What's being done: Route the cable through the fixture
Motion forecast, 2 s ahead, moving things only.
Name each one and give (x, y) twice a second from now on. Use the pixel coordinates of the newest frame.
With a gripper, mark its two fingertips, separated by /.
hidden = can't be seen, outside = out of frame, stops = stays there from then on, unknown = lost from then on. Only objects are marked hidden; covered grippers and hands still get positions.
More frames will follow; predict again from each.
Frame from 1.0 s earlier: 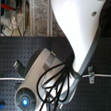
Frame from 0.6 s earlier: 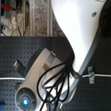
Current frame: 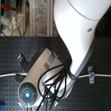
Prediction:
robot's right gripper: (41, 46)/(41, 44) (34, 43)/(34, 42) (27, 43)/(28, 42) (25, 44)/(25, 43) (22, 44)/(23, 43)

